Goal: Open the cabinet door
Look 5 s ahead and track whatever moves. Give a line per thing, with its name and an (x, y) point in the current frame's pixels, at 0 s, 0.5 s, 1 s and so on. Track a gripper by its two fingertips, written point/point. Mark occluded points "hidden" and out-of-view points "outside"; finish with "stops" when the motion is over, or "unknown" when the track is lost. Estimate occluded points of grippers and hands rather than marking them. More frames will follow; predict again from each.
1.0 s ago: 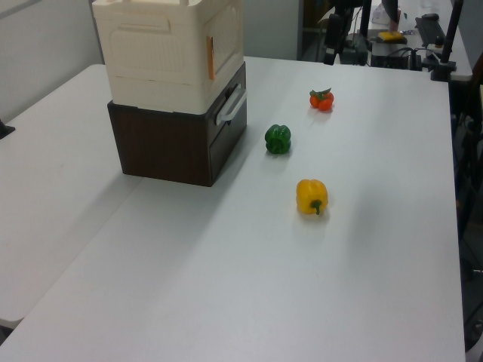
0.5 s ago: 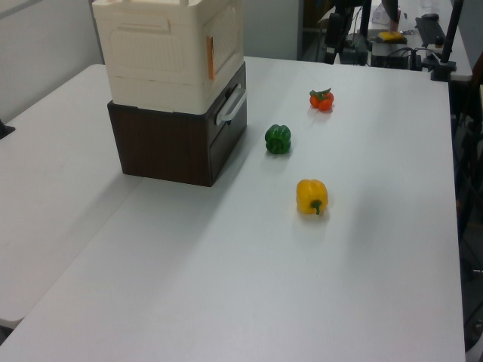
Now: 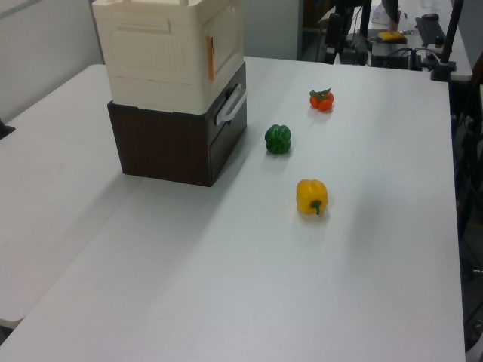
cream cabinet door with orange handle: (223, 41) (223, 41) (223, 41) (223, 41) (223, 41) (222, 42) (221, 42) (225, 42) (244, 41) (269, 36) (283, 28)
gripper: (338, 53)/(329, 64) (314, 46)/(306, 56) (265, 33)/(257, 39) (235, 40)/(226, 46) (221, 51)/(212, 59) (213, 55)/(206, 62) (209, 58)/(208, 60) (219, 59)/(218, 60) (258, 58)/(256, 60) (316, 59)/(312, 65) (361, 40)/(349, 51)

